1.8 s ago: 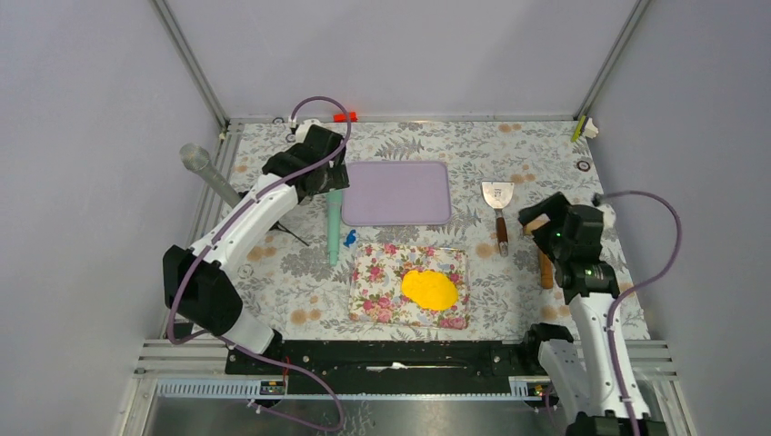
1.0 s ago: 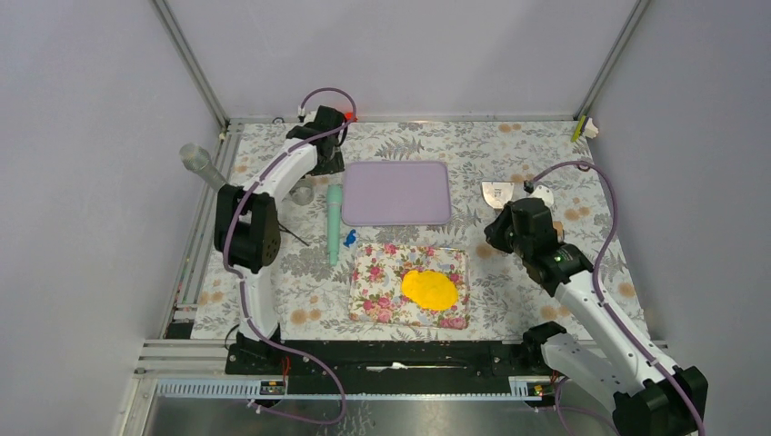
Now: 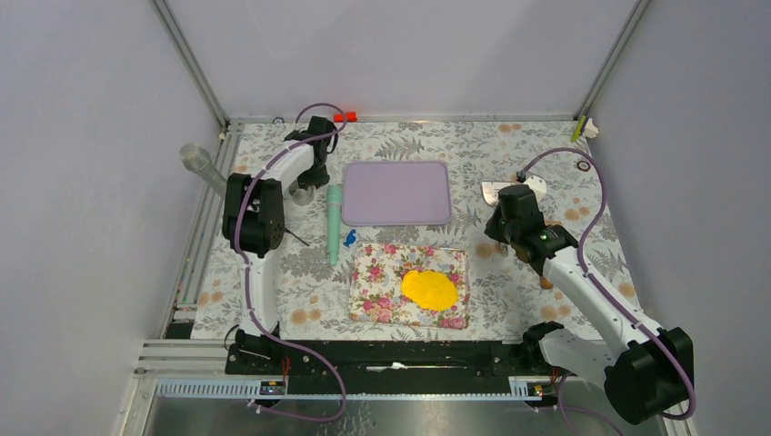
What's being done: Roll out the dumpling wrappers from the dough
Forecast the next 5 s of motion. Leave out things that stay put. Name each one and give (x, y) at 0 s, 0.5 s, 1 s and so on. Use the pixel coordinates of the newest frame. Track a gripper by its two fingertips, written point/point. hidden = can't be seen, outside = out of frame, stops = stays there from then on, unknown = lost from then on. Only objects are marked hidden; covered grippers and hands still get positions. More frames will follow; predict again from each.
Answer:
metal ring cutter: (302, 194) (295, 184) hidden hidden hidden hidden hidden hidden (431, 288) stops
robot's left gripper: (305, 188)/(314, 186) (301, 180)/(302, 180) (388, 234)/(388, 235) (425, 295)/(426, 296) (439, 296)/(439, 297) (441, 297)/(441, 298) (440, 296)/(443, 300) (436, 286)/(447, 299) (405, 251)/(423, 259) (393, 273)/(411, 274) (404, 284)/(418, 284)
robot's right gripper: (489, 223)/(492, 224) (500, 213)/(502, 214) (517, 218)/(519, 219) (526, 227)/(528, 229) (543, 242)/(546, 243) (552, 245)/(554, 247) (554, 246)/(557, 249) (557, 244)/(559, 246) (500, 240)/(509, 245) (456, 278)/(463, 282) (452, 278)/(457, 280)

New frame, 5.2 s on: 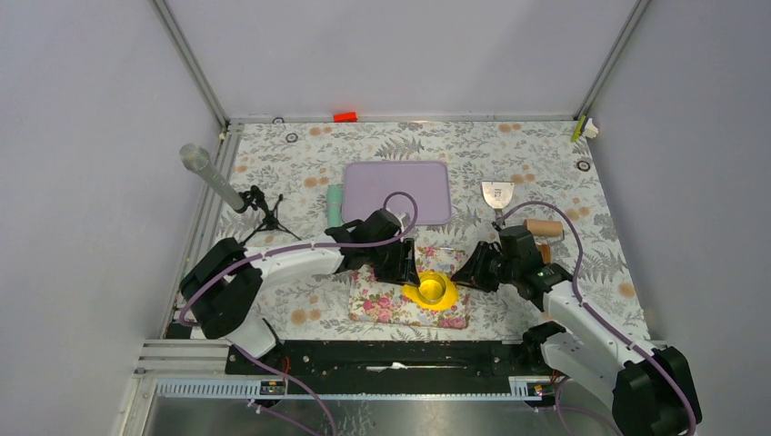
metal ring cutter: (431, 288) (431, 288) (431, 288) (431, 288) (431, 288) (431, 288) (432, 289) (431, 284) (430, 277) (429, 272) (428, 270)
flat yellow dough: (430, 289) (430, 289) (430, 289) (430, 289) (430, 289) (430, 289) (431, 289) (431, 285) (429, 277) (428, 272) (428, 270)
floral board: (408, 285) (408, 285) (408, 285) (408, 285) (408, 285) (409, 285) (410, 285) (410, 280) (408, 272) (408, 267) (407, 265)
robot's left gripper: (405, 283)/(419, 283) (408, 288)/(420, 288) (410, 287)/(421, 287) (416, 286)/(420, 286) (419, 286)/(420, 286) (420, 287)/(421, 287) (419, 287)/(420, 287) (421, 285)/(421, 285) (417, 273)/(418, 273) stops
robot's right gripper: (452, 278)/(456, 281) (447, 278)/(453, 280) (445, 283)/(450, 285) (444, 283)/(447, 285) (445, 284)/(445, 284) (445, 286)/(445, 286) (446, 286)/(446, 286) (447, 287)/(447, 287) (444, 272)/(444, 272) (446, 273)/(446, 273) (441, 265)/(441, 265)

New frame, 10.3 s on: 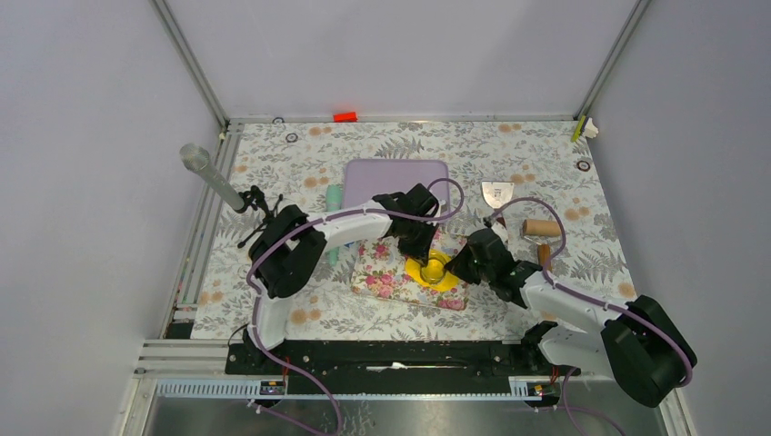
metal ring cutter: (432, 270) (432, 270) (432, 271) (431, 269) (434, 273) (434, 274) (433, 278) (430, 285) (428, 282) (428, 268) (428, 252)
flat yellow dough: (432, 271) (432, 271) (432, 271) (432, 270) (434, 273) (434, 273) (432, 277) (429, 285) stops
floral board: (412, 265) (412, 265) (412, 265) (411, 264) (413, 266) (413, 266) (412, 270) (408, 278) stops
robot's left gripper: (425, 270)/(425, 270) (425, 270)/(426, 271) (425, 271)/(426, 271) (422, 270)/(423, 270) (426, 273)/(427, 273) (426, 272)/(426, 273) (423, 277)/(428, 280) (420, 283)/(425, 285) (419, 282)/(425, 285) (418, 275)/(425, 278) (398, 252)/(424, 261)
robot's right gripper: (445, 268)/(445, 268) (446, 269)/(446, 269) (445, 270)/(445, 270) (444, 267)/(444, 267) (447, 272)/(447, 272) (448, 272)/(448, 272) (444, 278)/(447, 279) (444, 284)/(444, 284) (443, 285)/(443, 285) (442, 277)/(442, 277) (441, 253)/(441, 253)

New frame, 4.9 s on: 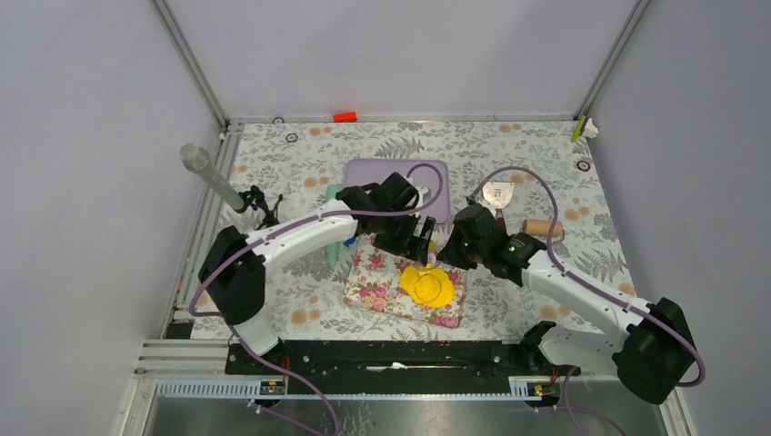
metal ring cutter: (428, 255) (434, 230) (466, 184) (469, 176) (471, 169) stops
robot's left gripper: (400, 255)/(426, 264) (395, 242)/(421, 249) (351, 241)/(378, 238) (334, 247)/(361, 244) (324, 252)/(356, 247) (348, 271)/(373, 271) (363, 283)/(386, 280) (363, 285)/(386, 282) (364, 282)/(387, 278) (367, 279)/(390, 276) (367, 289)/(389, 288)
robot's right gripper: (440, 256)/(440, 256) (447, 235)/(447, 235) (478, 188)/(478, 188) (473, 169)/(473, 169) (468, 159)/(493, 171) (459, 252)/(467, 255) (438, 299)/(442, 300) (439, 300)/(442, 301) (454, 297)/(455, 297) (464, 294)/(466, 295) (445, 292)/(446, 292)

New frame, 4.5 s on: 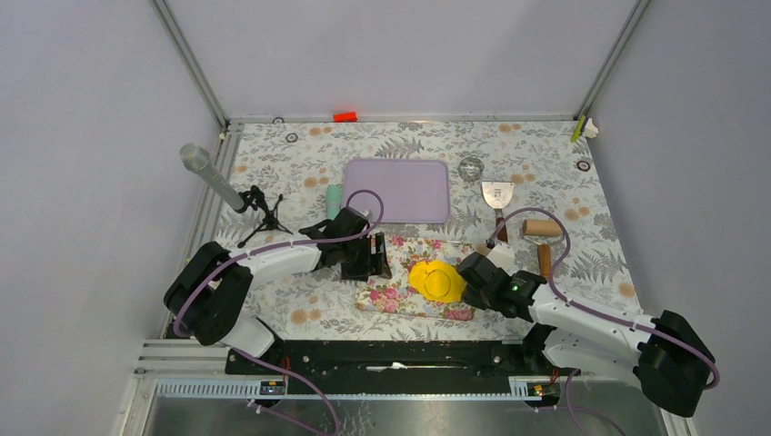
robot's left gripper: (367, 279)/(390, 276) (367, 290)/(389, 289) (380, 290)/(400, 287) (381, 290)/(401, 286) (380, 290)/(400, 286) (380, 290)/(400, 287) (380, 289)/(400, 287) (383, 290)/(402, 288) stops
robot's right gripper: (463, 294)/(465, 294) (445, 293)/(446, 293) (445, 297)/(446, 297) (451, 297)/(452, 297) (458, 294)/(458, 294) (448, 303)/(449, 303) (456, 296)/(456, 296) (459, 289)/(459, 289) (464, 278)/(464, 278) (450, 283)/(451, 283) (450, 288)/(451, 288)

